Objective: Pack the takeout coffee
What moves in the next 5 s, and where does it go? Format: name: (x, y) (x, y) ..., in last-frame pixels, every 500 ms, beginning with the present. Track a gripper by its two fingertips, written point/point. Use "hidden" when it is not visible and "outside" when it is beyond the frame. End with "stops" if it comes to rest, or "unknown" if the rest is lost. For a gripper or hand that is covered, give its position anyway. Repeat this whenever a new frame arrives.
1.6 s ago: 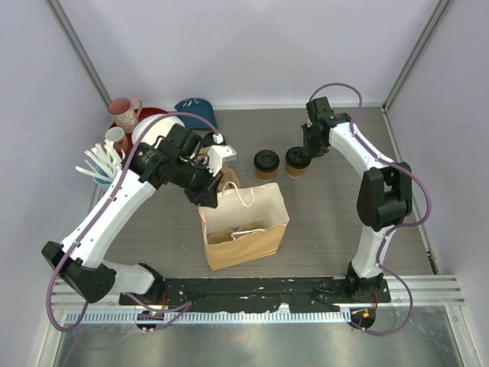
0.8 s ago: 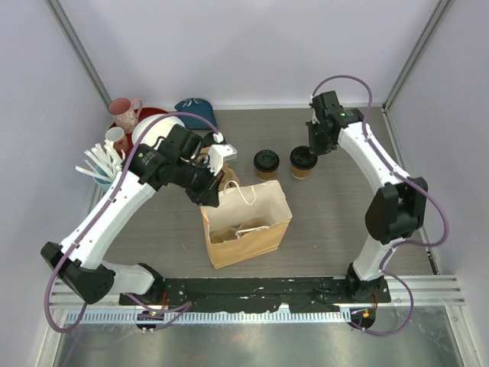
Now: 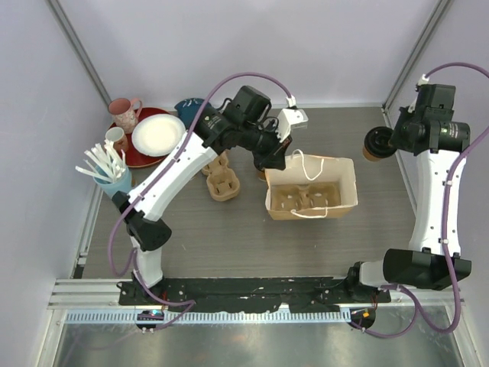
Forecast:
brown paper bag: (311, 187) (318, 176) (322, 164) (313, 158) (306, 155) (299, 147) (306, 150) (321, 152) (323, 142) (316, 138) (317, 141)
coffee cup with black lid: (378, 144) (391, 142) (401, 141) (400, 141) (399, 141) (397, 141) (393, 137) (376, 140) (358, 148) (358, 148) (345, 161)
coffee cup with black lid: (266, 164) (266, 164) (266, 164) (263, 163) (259, 160) (255, 154) (253, 151) (254, 151) (254, 151) hidden hidden
cardboard cup carrier: (305, 198) (312, 185) (319, 175) hidden hidden hidden hidden hidden hidden hidden hidden
robot's left gripper: (286, 168)/(286, 168) (305, 160)/(305, 161) (291, 146)/(291, 146) (283, 141)/(283, 142) (274, 133)/(274, 134) (264, 124)/(264, 125) (276, 130)/(276, 130) (299, 125)/(299, 125) (306, 132)/(306, 132) (308, 116)/(308, 116) (300, 137)/(300, 137)
robot's right gripper: (396, 143)/(396, 143) (421, 142)/(422, 142) (420, 141)/(420, 142) (418, 141)/(418, 141) (417, 141)/(417, 141) (416, 141)/(417, 141) (411, 141)/(411, 141) (405, 132)/(406, 132) (370, 156)/(370, 156) (377, 150)/(377, 150) (362, 164)/(362, 164)

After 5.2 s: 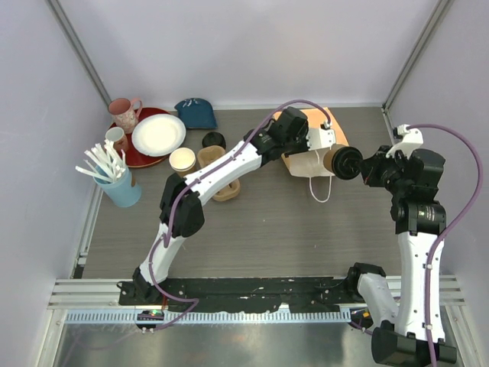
brown paper bag: (312, 142) (310, 144) (310, 146) (313, 144) (317, 152) (320, 157) (323, 161) (327, 165) stops
coffee cup with black lid: (342, 161) (336, 167) (333, 168) (336, 167) (338, 165) (337, 165) (334, 164) (332, 163) (330, 162) stops
cardboard cup carrier: hidden hidden hidden (307, 138) (310, 146) (312, 151) (315, 155) (318, 159) hidden hidden hidden
robot's left gripper: (298, 141)/(298, 141) (294, 134)/(294, 134) (295, 140)/(295, 140) (295, 132)/(296, 132) (300, 145)/(300, 145) (306, 149)/(307, 150) (312, 153)/(312, 153) (313, 160)/(314, 161) (315, 164)/(316, 165) stops
robot's right gripper: (361, 163)/(361, 163) (355, 165)/(355, 165) (349, 166)/(349, 166) (353, 169)/(353, 168) (354, 165)/(354, 165) (352, 164)/(352, 164) (348, 163)/(348, 163) (348, 164)/(348, 164) (351, 165)/(352, 165) (348, 162)/(348, 163) (344, 164)/(344, 164)

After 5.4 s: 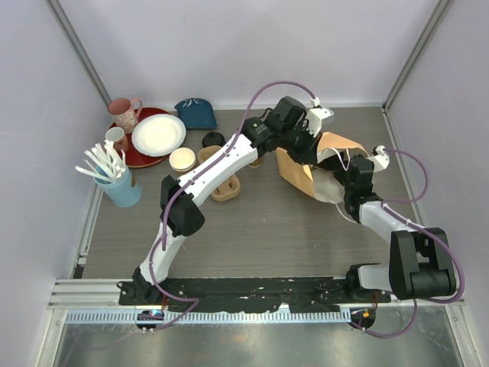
brown paper bag: (322, 167) (321, 162) (323, 162) (325, 162) (326, 161) (325, 161) (325, 162) (326, 163) (324, 176) (321, 191) (316, 196)
coffee cup with black lid: (324, 161) (324, 157) (326, 157) (328, 157) (331, 158) (332, 158) (331, 159) (332, 160) (330, 177) (327, 194) (325, 203)
cardboard cup carrier: hidden hidden hidden hidden (318, 159) (318, 160) (318, 161) (319, 162) (316, 181) (312, 202) (310, 210)
robot's left gripper: (317, 163)/(317, 163) (319, 161)/(320, 161) (318, 157)/(318, 157) (318, 153)/(318, 153) (317, 154)/(317, 154) (316, 150)/(316, 150) (315, 150)/(315, 150) (314, 151)/(315, 151) (311, 155)/(312, 155) (302, 170)/(302, 170) (298, 176)/(299, 177)
robot's right gripper: (339, 164)/(339, 164) (338, 161)/(339, 161) (339, 161)/(345, 168) (347, 158)/(355, 165) (342, 160)/(352, 166) (344, 156)/(354, 162) (338, 154)/(349, 156) (319, 170)/(329, 167) (329, 149)/(339, 144) (333, 148)/(344, 145) (332, 149)/(343, 146)

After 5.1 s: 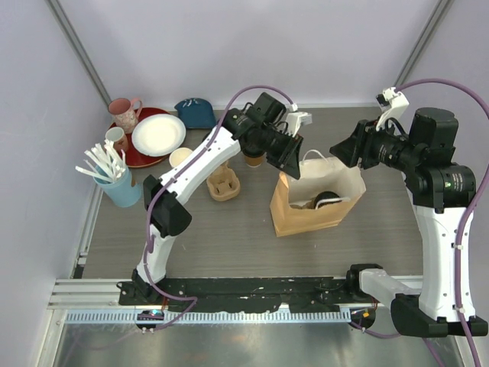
coffee cup with black lid: (254, 151) (254, 151) (254, 151) (254, 151) (254, 151) (254, 151) (254, 151) (253, 151) (254, 152) (254, 152) (252, 140)
robot's left gripper: (296, 175)/(299, 176) (287, 158)/(300, 168) (267, 132)/(285, 147) (217, 131)/(236, 134) (213, 140)/(232, 142) stops
robot's right gripper: (332, 149)/(343, 146) (332, 149)/(343, 146) (329, 149)/(340, 146) (317, 98)/(329, 98) (254, 115)/(268, 113) (252, 137)/(265, 134) (257, 144)/(267, 143) (257, 148)/(266, 147) (261, 145)/(264, 145) stops

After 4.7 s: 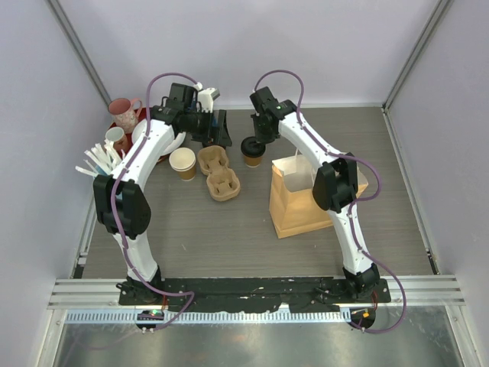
coffee cup with black lid: (253, 151) (251, 134) (256, 110) (320, 119) (340, 137) (345, 154) (350, 161) (344, 172) (324, 184) (310, 185) (299, 186)
robot's left gripper: (214, 141)/(231, 143) (214, 142)/(231, 144) (224, 145)/(240, 150) (259, 148)/(272, 163) (276, 160)/(286, 171) (283, 164)/(289, 171) (283, 163)/(289, 170) (285, 165)/(291, 172) (285, 166)/(288, 169) stops
robot's right gripper: (261, 144)/(261, 144) (261, 132)/(261, 132) (265, 102)/(265, 102) (344, 109)/(344, 109) (358, 148)/(358, 148) (365, 152)/(365, 152) (370, 158)/(370, 158) (361, 169)/(361, 169) (339, 178)/(340, 178) (322, 176)/(322, 176) (311, 178)/(311, 178)

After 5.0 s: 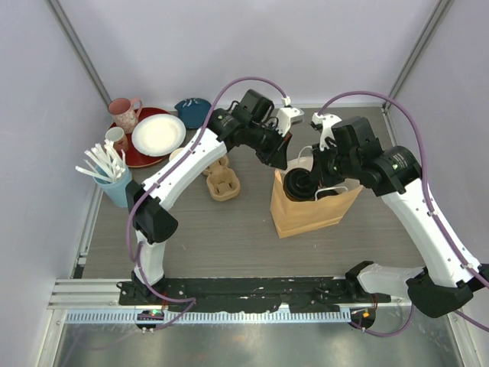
brown paper bag: (316, 196) (309, 199) (309, 201) (308, 201) (308, 201) (310, 201) (310, 199) (310, 200) (311, 203) (307, 204) (305, 203)
coffee cup with black lid: (325, 201) hidden (319, 205) (316, 205) (318, 205) (320, 206) (321, 208) (323, 211) (324, 216) (319, 216) (318, 216)
coffee cup with black lid: (300, 186) (290, 187) (293, 190) (296, 193) (301, 193) (301, 195) (294, 201) (294, 208) (298, 213) (291, 213) (290, 213)
robot's right gripper: (311, 178)/(312, 178) (301, 179)/(301, 179) (304, 181)/(305, 181) (310, 185)/(310, 185) (321, 186)/(321, 186) (310, 186)/(310, 186) (304, 194)/(304, 194) (302, 203)/(302, 203) (303, 208)/(303, 208) (299, 207)/(299, 207) (299, 207)/(299, 207)

